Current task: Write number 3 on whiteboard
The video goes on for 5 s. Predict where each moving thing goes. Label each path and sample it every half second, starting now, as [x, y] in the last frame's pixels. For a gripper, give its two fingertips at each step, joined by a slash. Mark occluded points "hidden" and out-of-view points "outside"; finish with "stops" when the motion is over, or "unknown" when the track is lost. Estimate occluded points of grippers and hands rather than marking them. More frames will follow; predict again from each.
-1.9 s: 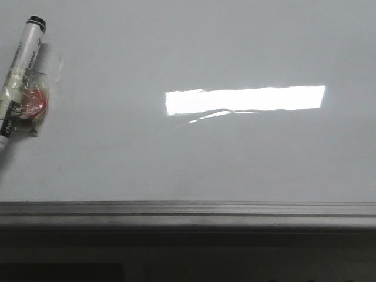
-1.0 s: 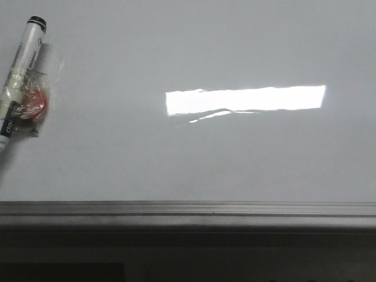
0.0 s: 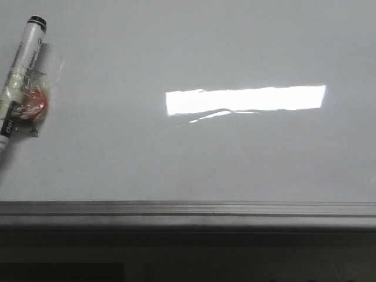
white marker with taped red magnet: [19, 93] [19, 93] [19, 93] [19, 93] [19, 93] [19, 93] [19, 93] [35, 94] [56, 97] [107, 105] [112, 113]
left gripper: outside outside outside outside outside outside [13, 136]/[0, 126] [31, 146]/[13, 135] [35, 164]/[16, 143] [67, 193]/[53, 152] [74, 197]/[62, 152]
right gripper: outside outside outside outside outside outside outside outside outside [167, 62]/[191, 56] [139, 88]/[165, 83]

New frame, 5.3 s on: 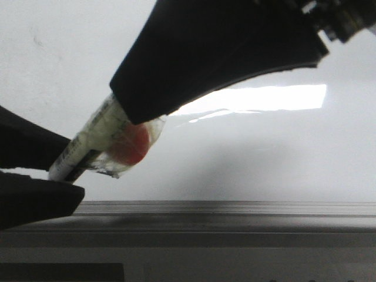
white marker with taped red magnet: [115, 118] [149, 64] [184, 11] [217, 9] [198, 69] [163, 77] [122, 72] [79, 59] [54, 57] [58, 79] [60, 88]
left gripper: [79, 200]/[68, 153] [67, 159]/[48, 112] [55, 117]/[29, 70] [53, 110]/[25, 63] [54, 103]/[25, 57] [70, 115]/[40, 74] [88, 131]/[60, 98] [80, 120]/[54, 100] [69, 105]/[42, 97] [81, 112]/[48, 105] outside
right gripper: [122, 104]/[150, 100] [159, 57]/[183, 54] [195, 9]/[217, 9] [229, 0]/[250, 0] [207, 44]/[230, 48] [170, 47]/[197, 54] [128, 37]/[161, 46] [160, 22]/[187, 23] [210, 11]/[227, 2] [212, 8]/[228, 1] outside

